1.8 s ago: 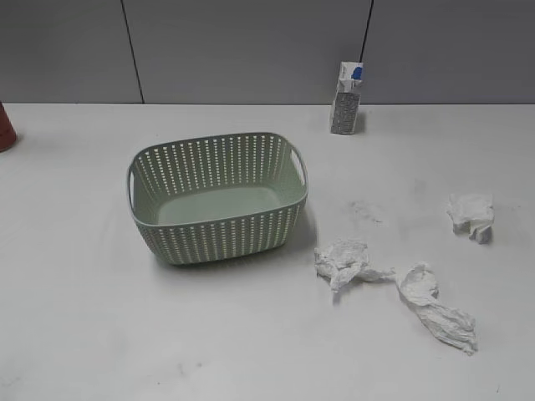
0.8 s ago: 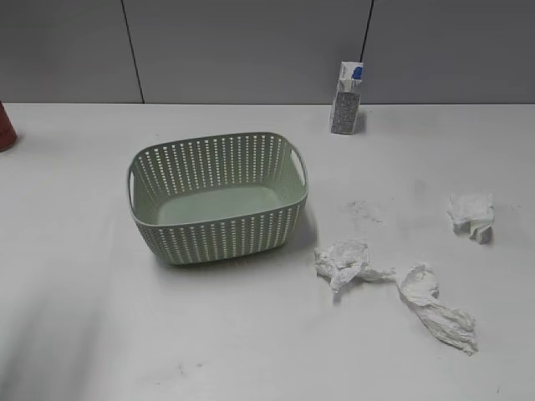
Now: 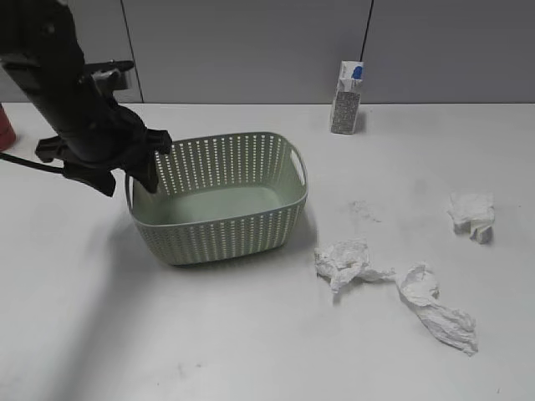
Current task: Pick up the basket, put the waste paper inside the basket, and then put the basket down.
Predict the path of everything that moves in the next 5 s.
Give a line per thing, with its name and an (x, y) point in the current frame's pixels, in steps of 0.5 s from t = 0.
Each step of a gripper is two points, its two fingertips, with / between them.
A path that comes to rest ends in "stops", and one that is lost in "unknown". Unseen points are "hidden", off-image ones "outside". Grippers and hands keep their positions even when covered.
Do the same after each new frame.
green perforated plastic basket: (217, 198) (217, 199) (201, 203) (188, 195) (192, 195) stops
small folded white tissue: (471, 216) (471, 216) (471, 216) (471, 216) (471, 216) (473, 217) (394, 191) (312, 164) (242, 146) (242, 178) (242, 210)
robot's left gripper: (117, 189)/(154, 187) (129, 210)/(152, 207) (134, 205)/(134, 205) (117, 188)/(118, 188) (122, 191)/(122, 191) stops
robot's right gripper: outside outside outside outside (532, 196)/outside (468, 199)/(504, 205) (474, 222)/(484, 224) (362, 127)/(364, 127) (233, 154)/(266, 143) (355, 157)/(398, 146) (405, 299)/(449, 286)

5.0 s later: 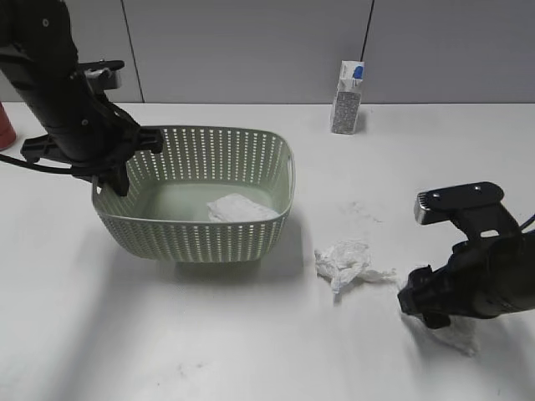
green perforated plastic basket: (194, 194) (194, 194) (195, 194) (193, 194) (188, 194) (176, 192) (178, 192) (192, 184) (199, 184) (216, 166) (230, 173)
small folded white tissue: (242, 213) (242, 213) (242, 213) (241, 216) (236, 218) (224, 217) (226, 216) (240, 205) (252, 203) (266, 183) (273, 190)
long twisted white tissue: (439, 312) (439, 299) (347, 118) (248, 150) (169, 204) (157, 203) (159, 203) (175, 196) (182, 196) (199, 179) (211, 185)
crumpled white tissue: (349, 265) (349, 265) (349, 265) (349, 265) (349, 265) (349, 265) (343, 252) (282, 91) (245, 161) (247, 176) (257, 183)
robot's left gripper: (124, 191)/(124, 191) (124, 191)/(124, 191) (124, 191)/(125, 191) (125, 191)/(125, 191) (120, 190)/(120, 190) (106, 189)/(107, 189) (107, 189)/(107, 189) (122, 184)/(122, 184) (132, 185)/(133, 185) (140, 173)/(140, 173) (171, 171)/(171, 171)
robot's right gripper: (405, 302)/(449, 289) (424, 304)/(430, 302) (347, 124)/(349, 123) (205, 149)/(242, 134) (295, 147)/(340, 130) (323, 267)/(361, 248) (338, 270)/(343, 268) (282, 89)/(286, 88) (217, 127)/(263, 110) (403, 104)/(449, 92) outside

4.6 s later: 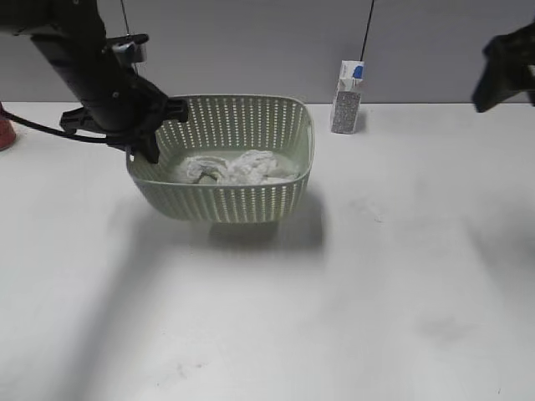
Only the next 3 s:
green perforated plastic basket: (222, 159) (233, 179) stops
small folded white tissue: (271, 175) (274, 195) stops
long twisted white tissue: (206, 172) (213, 191) stops
crumpled white tissue: (252, 170) (258, 189) stops
robot's left gripper: (153, 162)/(153, 162) (169, 176)/(174, 176) (143, 175)/(192, 172) (29, 114)/(85, 117) outside outside outside
robot's right gripper: (468, 105)/(517, 99) outside outside outside stops

